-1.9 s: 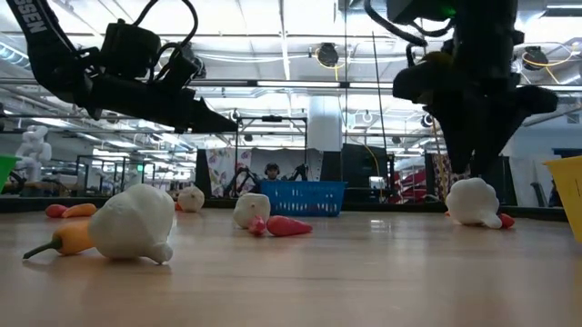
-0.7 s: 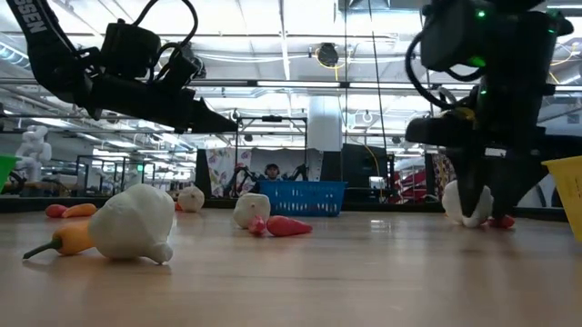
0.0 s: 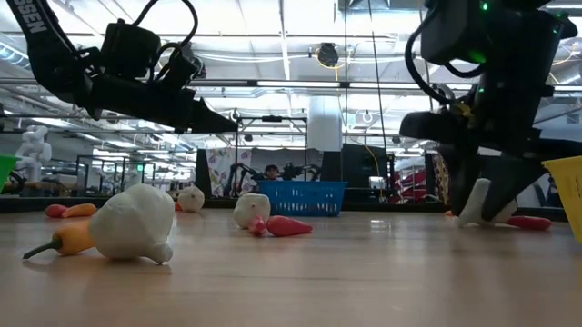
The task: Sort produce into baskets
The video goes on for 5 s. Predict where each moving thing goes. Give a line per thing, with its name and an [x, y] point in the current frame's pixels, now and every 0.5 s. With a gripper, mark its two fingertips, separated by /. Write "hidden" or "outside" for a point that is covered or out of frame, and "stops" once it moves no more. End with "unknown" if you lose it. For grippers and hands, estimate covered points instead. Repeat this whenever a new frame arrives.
white garlic bulb: [487, 202] [486, 203] [486, 203] [486, 203] [486, 203] [486, 203] [461, 194] [306, 129] [121, 27] hidden hidden
robot's left gripper: [236, 128]/[238, 128] [236, 128]/[238, 128] [236, 128]/[238, 128] [236, 128]/[237, 128] [236, 128]/[237, 128] [236, 128]/[237, 128] [236, 128]/[237, 128] [234, 136]/[235, 137] [227, 154]/[227, 156] stops
robot's right gripper: [459, 216]/[486, 221] [402, 146]/[413, 156] [432, 156]/[410, 154] [461, 217]/[436, 212] [471, 222]/[446, 216] [477, 231]/[452, 224] [445, 221]/[442, 220] [262, 104]/[262, 104] outside outside outside

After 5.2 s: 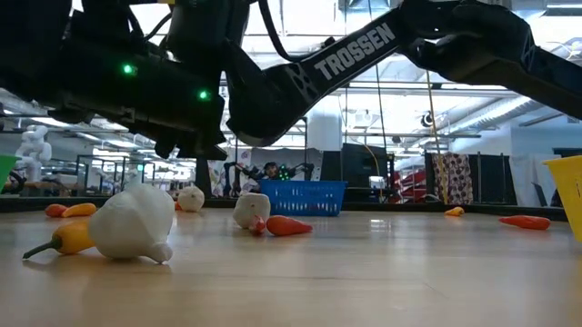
white garlic bulb: [133, 223] [133, 223] [133, 223] [133, 223] [133, 223] [133, 223] [133, 223] [133, 223] [132, 224] [126, 205] [116, 160]
robot's left gripper: [226, 156]/[226, 158] [226, 156]/[226, 158] [226, 156]/[226, 159] [226, 156]/[226, 158] [226, 156]/[226, 158] [227, 157]/[226, 159] [222, 166]/[220, 168] stops
robot's right gripper: outside outside [72, 26]/[68, 49] [232, 61]/[223, 80] [184, 61]/[181, 86] [129, 95]/[125, 110] [92, 110]/[95, 132] [95, 202]/[111, 198] [104, 265]/[129, 245] [118, 263]/[132, 250] [75, 167]/[78, 161]

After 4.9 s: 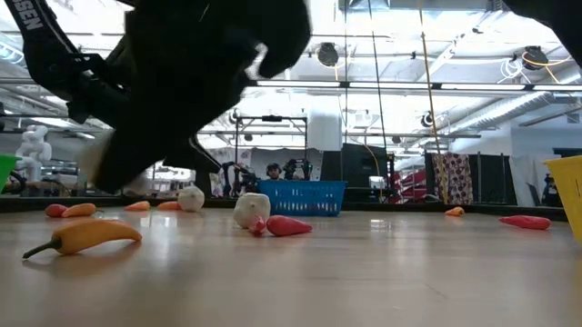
white garlic bulb: [252, 211] [252, 211] [252, 211] [252, 211] [252, 211] [252, 211] [252, 211] [221, 196] [182, 177] [143, 159] hidden
robot's right gripper: [107, 185]/[111, 181] outside outside outside outside [211, 140]/[226, 141] [228, 172]/[247, 172] [240, 215]/[258, 209] [242, 233]/[257, 226] [158, 187]/[171, 187] outside

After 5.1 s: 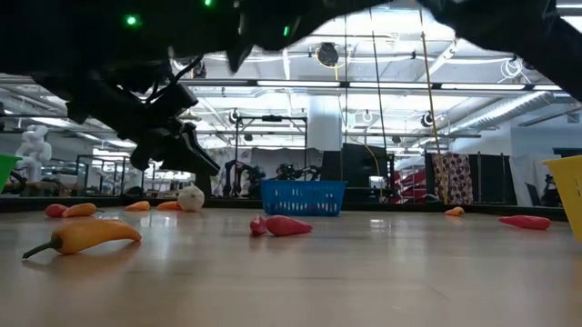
white garlic bulb: [191, 199] [191, 199] [191, 199] [191, 199] [191, 199] [191, 199] [191, 199] [168, 200] [140, 200] [117, 200] [117, 200]
robot's left gripper: [219, 171]/[217, 174] [220, 169]/[218, 172] [221, 167]/[219, 170] [221, 167]/[219, 170] [220, 169]/[219, 171] [189, 163]/[189, 163] [202, 166]/[204, 166] [210, 169]/[206, 177] [200, 195]/[195, 202] [198, 197]/[195, 203] [117, 171]/[129, 175]
robot's right gripper: outside outside outside [27, 57]/[62, 66] [277, 78]/[278, 86] [358, 87]/[349, 88] [395, 115]/[390, 122] [400, 127]/[392, 133] [394, 120]/[386, 127] [386, 108]/[379, 117] [370, 79]/[364, 91]

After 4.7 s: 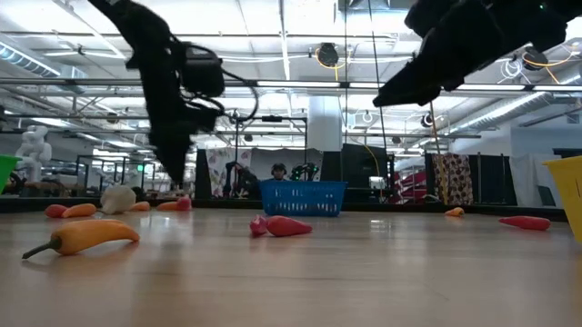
white garlic bulb: [117, 200] [117, 200] [117, 200] [117, 200] [117, 200] [119, 196] [128, 179] [134, 168] hidden hidden hidden
robot's left gripper: [175, 183]/[180, 185] [100, 166]/[113, 172] [73, 187]/[93, 196] [87, 203]/[113, 209] [94, 203]/[117, 209] [92, 211]/[111, 217] [102, 207]/[103, 208] [52, 158]/[51, 158] outside outside outside
robot's right gripper: [378, 95]/[372, 106] [370, 78]/[364, 90] [368, 118]/[361, 123] [368, 122]/[360, 126] [367, 121]/[360, 125] [367, 121]/[360, 125] [362, 112]/[356, 118] [344, 71]/[341, 83] [339, 52]/[336, 68] [338, 51]/[337, 69] [335, 37]/[333, 57]

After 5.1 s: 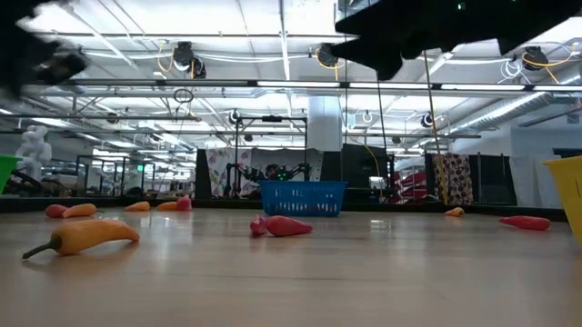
red chili pepper: [288, 226] [288, 226] [288, 226] [291, 225] [295, 224] [387, 143] [565, 97] hidden hidden hidden hidden
robot's left gripper: [13, 102]/outside [166, 40]/[157, 39] [187, 58]/[185, 55] [186, 50]/[182, 48] [186, 54]/[181, 52] [185, 59]/[181, 58] stops
robot's right gripper: [333, 29]/[328, 51] [283, 110]/[276, 122] [283, 183]/[273, 187] [282, 238]/[275, 229] [279, 229]/[277, 227] [382, 151]/[380, 152] outside outside outside [534, 71]/[529, 77] [493, 165]/[509, 163]

